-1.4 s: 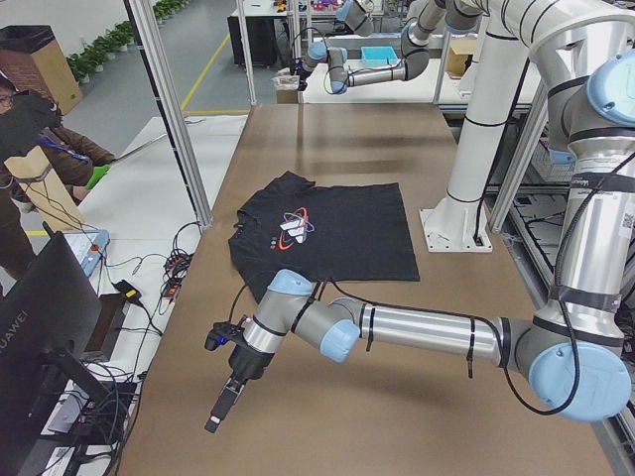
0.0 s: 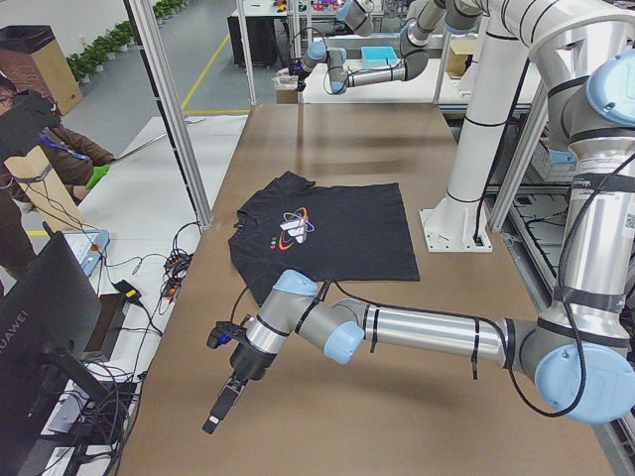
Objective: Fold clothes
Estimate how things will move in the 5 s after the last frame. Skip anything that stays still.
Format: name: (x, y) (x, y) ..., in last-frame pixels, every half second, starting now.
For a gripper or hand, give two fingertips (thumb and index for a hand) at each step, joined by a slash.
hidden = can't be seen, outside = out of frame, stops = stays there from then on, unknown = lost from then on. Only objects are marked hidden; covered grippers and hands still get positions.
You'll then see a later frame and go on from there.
left gripper: (206, 432)/(210, 426) (211, 427)/(215, 421) (216, 422)/(220, 416) (217, 417)/(221, 411) (219, 402)/(223, 396) (226, 374)/(230, 368) (233, 346)/(237, 340) (238, 322)/(242, 317) (239, 307)/(243, 302) (240, 299)/(244, 295) (241, 299)/(245, 295)
right gripper: (299, 91)/(302, 90) (296, 92)/(300, 91) (294, 93)/(297, 93) (293, 94)/(297, 94) (292, 99)/(296, 99) (289, 107)/(293, 106) (286, 116)/(289, 114) (284, 128)/(287, 126) (283, 146)/(287, 144) (285, 159)/(289, 157) (288, 167)/(292, 165)
hand on the left: outside outside outside outside (97, 151)/(101, 156) (86, 151)/(90, 156) (75, 150)/(78, 156) (66, 150)/(69, 157) (59, 151)/(62, 157) stops
hand on the right: outside outside outside outside (100, 135)/(106, 137) (84, 137)/(89, 140) (67, 139)/(72, 143) (57, 141)/(62, 145) outside outside outside

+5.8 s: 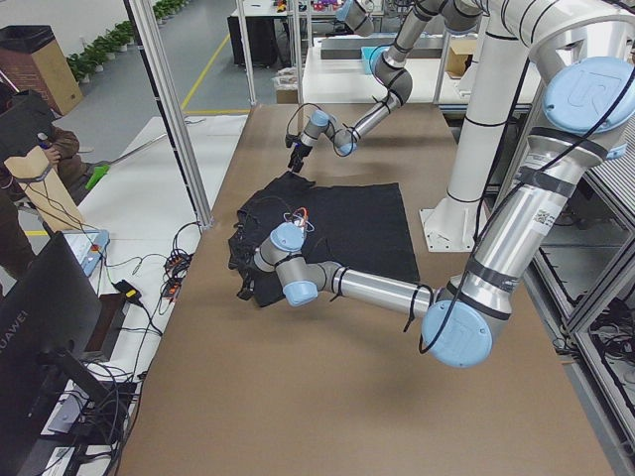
right gripper: (291, 174)/(295, 172) (291, 172)/(294, 172) (288, 169)/(290, 169) (283, 165)/(285, 165) (281, 171)/(283, 171) (282, 182)/(284, 182) (283, 192)/(284, 192) stops

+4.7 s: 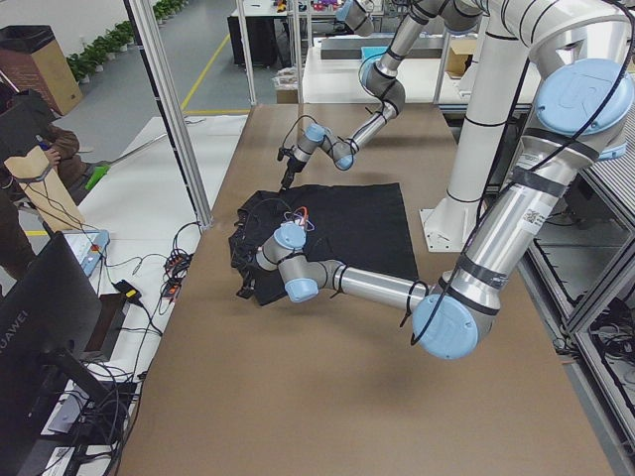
left gripper: (240, 297)/(244, 293) (240, 298)/(244, 293) (241, 298)/(245, 293) (241, 298)/(245, 294) (241, 298)/(245, 293) (240, 297)/(244, 292) (239, 292)/(243, 287) (239, 292)/(243, 287) (246, 299)/(250, 294) (253, 306)/(256, 301) (259, 307)/(262, 302)
right gripper: (281, 191)/(284, 189) (281, 191)/(284, 190) (282, 189)/(285, 188) (284, 188)/(286, 187) (295, 189)/(297, 188) (306, 191)/(309, 189) (299, 185)/(302, 182) (296, 182)/(299, 179) (295, 181)/(298, 178) stops

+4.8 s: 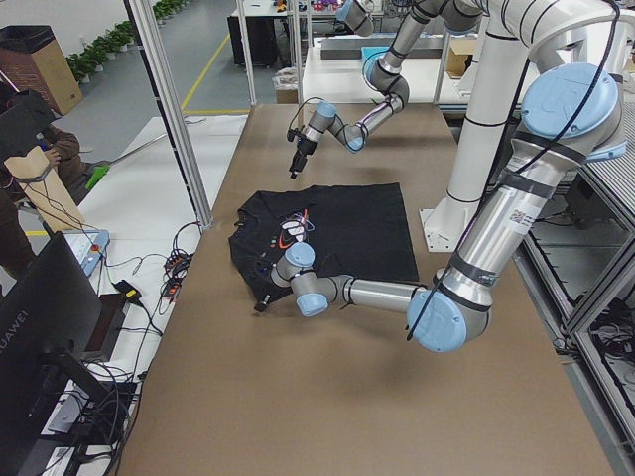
left gripper: (258, 311)/(261, 305) (261, 297)/(263, 294) (261, 277)/(263, 274) (261, 256)/(263, 253) (260, 235)/(262, 232) (264, 233)/(267, 230) (271, 239)/(273, 234) (290, 243)/(292, 238) (316, 246)/(319, 241) (343, 249)/(345, 243) (383, 276)/(385, 270)
right gripper: (292, 178)/(295, 176) (292, 178)/(295, 176) (292, 178)/(295, 176) (292, 178)/(295, 176) (292, 178)/(295, 176) (296, 175)/(299, 172) (301, 171)/(304, 168) (315, 169)/(318, 166) (333, 169)/(335, 166) (351, 169)/(353, 166) (380, 171)/(382, 168)
hand on the left: (56, 152)/(59, 157) (56, 152)/(59, 157) (56, 152)/(59, 157) (56, 152)/(59, 157) (56, 152)/(59, 157) (56, 152)/(59, 157) (56, 152)/(59, 157) (57, 152)/(60, 157) (59, 152)/(63, 157) (61, 153)/(65, 158) (81, 137)/(86, 141)

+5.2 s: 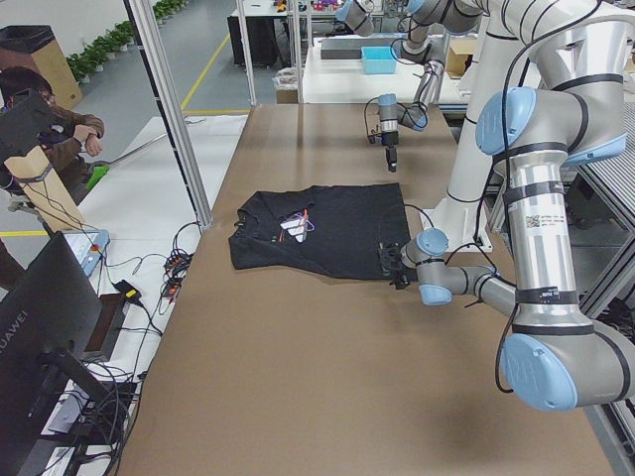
left gripper: (400, 290)/(402, 284) (403, 286)/(405, 280) (406, 284)/(408, 278) (406, 283)/(408, 277) (408, 283)/(409, 277) (411, 283)/(413, 277) (414, 283)/(415, 278) (417, 283)/(418, 280) (416, 279)/(417, 276) (411, 267)/(412, 264) (412, 248)/(413, 245)
right gripper: (392, 173)/(394, 170) (396, 180)/(398, 177) (400, 187)/(402, 183) (399, 185)/(401, 183) (398, 182)/(400, 181) (395, 179)/(397, 178) (393, 178)/(395, 177) (392, 178)/(394, 177) (390, 175)/(392, 174) (387, 169)/(389, 168) (394, 155)/(396, 154)
hand on the left: (90, 129)/(96, 133) (118, 134)/(123, 139) (142, 139)/(147, 144) (142, 145)/(146, 148) (144, 147)/(149, 150) (149, 144)/(155, 147) stops
hand on the right: (91, 147)/(97, 153) (121, 140)/(127, 146) (147, 135)/(153, 140) (152, 136)/(157, 141) (154, 136)/(159, 142) outside outside outside (184, 130)/(191, 131) (184, 130)/(191, 131) outside

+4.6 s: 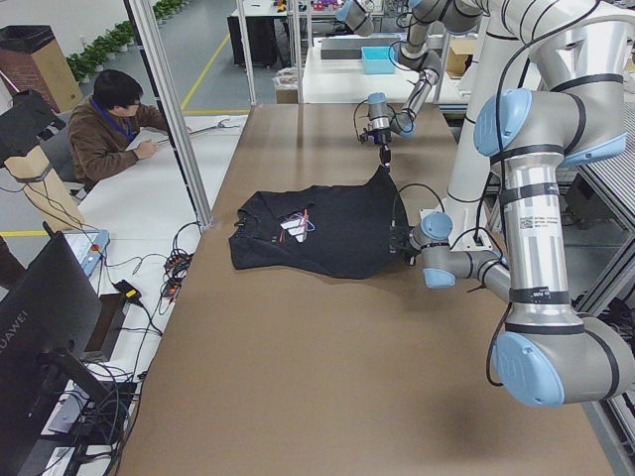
black printed T-shirt: (324, 228) (336, 223) (348, 218) (343, 220) (333, 224) (323, 228) (319, 226) (315, 226) (312, 227) (308, 229) (307, 231)
left gripper: (410, 265)/(411, 262) (413, 243)/(414, 240) (416, 221)/(417, 218) (400, 227)/(401, 224) (374, 241)/(375, 238) (347, 255)/(348, 252) (327, 253)/(327, 250) (311, 254)/(312, 251) (299, 258)/(300, 255) (286, 262)/(288, 259) (280, 261)/(282, 257)
right gripper: (386, 168)/(388, 167) (397, 152)/(399, 151) (407, 136)/(409, 135) (391, 138)/(393, 137) (363, 145)/(365, 145) (336, 152)/(338, 152) (316, 150)/(318, 150) (303, 151)/(305, 151) (293, 155)/(295, 155) (283, 159)/(285, 159) (279, 162)/(281, 161)
hand on the left: (153, 142)/(159, 145) (151, 143)/(157, 145) (150, 145)/(156, 145) (149, 146)/(156, 147) (149, 149)/(155, 150) (148, 151)/(155, 153) (143, 148)/(150, 149) (117, 127)/(120, 129) (76, 96)/(74, 98) (35, 65)/(28, 67) outside
hand on the right: (184, 130)/(190, 131) outside outside outside outside outside (164, 134)/(169, 138) (133, 117)/(135, 120) (84, 88)/(81, 91) (34, 60)/(27, 63) outside

